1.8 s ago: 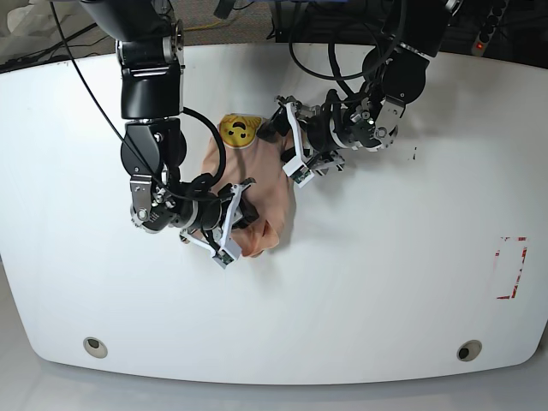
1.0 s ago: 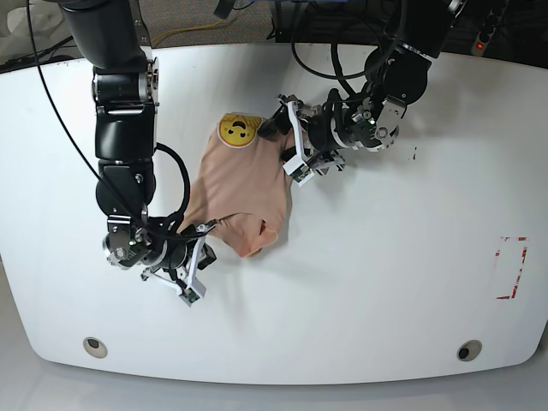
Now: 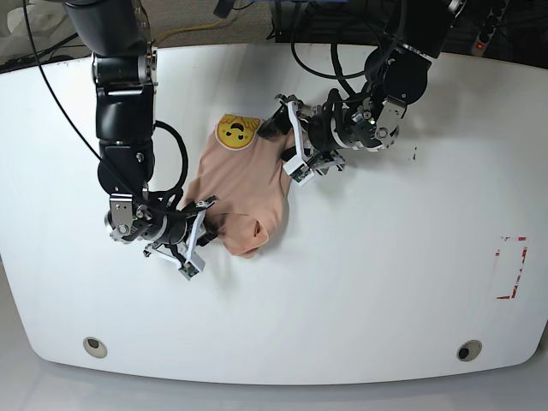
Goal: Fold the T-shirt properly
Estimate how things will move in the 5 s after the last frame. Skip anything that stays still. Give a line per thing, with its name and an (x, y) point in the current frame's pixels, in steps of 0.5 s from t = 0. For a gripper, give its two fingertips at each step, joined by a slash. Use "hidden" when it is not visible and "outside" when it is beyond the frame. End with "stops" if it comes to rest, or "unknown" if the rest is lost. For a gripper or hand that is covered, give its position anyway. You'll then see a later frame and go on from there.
peach T-shirt with yellow emoji print: (241, 184) (241, 186) (245, 183) (237, 192) (233, 197) (236, 195) (261, 178) (274, 169) (273, 169) (280, 170) (292, 173)
robot's left gripper: (287, 151)/(266, 132) (290, 157)/(270, 136) (292, 174)/(270, 152) (286, 176)/(265, 154) (285, 179)/(264, 155) (286, 178)/(265, 155) (301, 194)/(271, 172) (293, 207)/(257, 193) (310, 205)/(273, 194) (322, 217)/(285, 208) (322, 213)/(284, 200)
robot's right gripper: (210, 240)/(205, 243) (191, 265)/(186, 267) (209, 216)/(205, 218) (198, 211)/(193, 212) (181, 237)/(176, 239) (176, 238)/(171, 239) (236, 221)/(230, 223) (208, 235)/(203, 237) (186, 174)/(180, 177) (238, 142)/(233, 146) (248, 143)/(243, 147)

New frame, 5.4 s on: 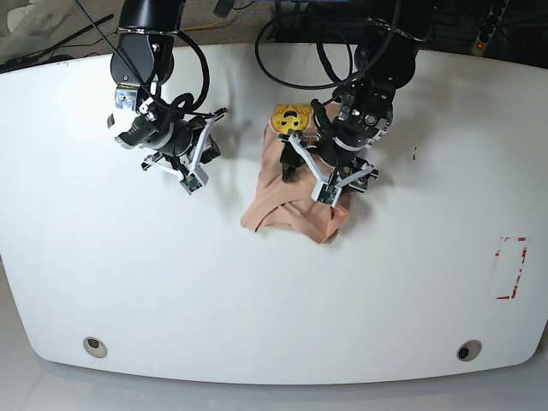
peach T-shirt with yellow emoji print: (302, 176) (309, 189) (448, 189) (527, 155) (540, 146) stops
robot's left gripper: (324, 196)/(288, 183) (345, 197)/(312, 184) (473, 201)/(441, 190) outside/(526, 153) outside/(536, 184) (493, 221)/(457, 213) (435, 165)/(396, 156) (426, 67)/(387, 57) outside outside outside
robot's right gripper: (213, 157)/(208, 160) (208, 158)/(202, 161) (208, 164)/(202, 167) (207, 169)/(201, 172) (206, 171)/(200, 174) (197, 206)/(192, 208) (163, 193)/(157, 194) (158, 107)/(152, 109) (161, 19)/(156, 21) outside outside

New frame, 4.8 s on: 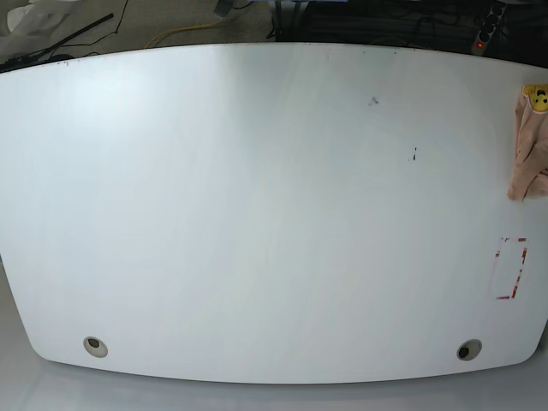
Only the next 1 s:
robot's right gripper: outside outside (200, 15)/(196, 14)

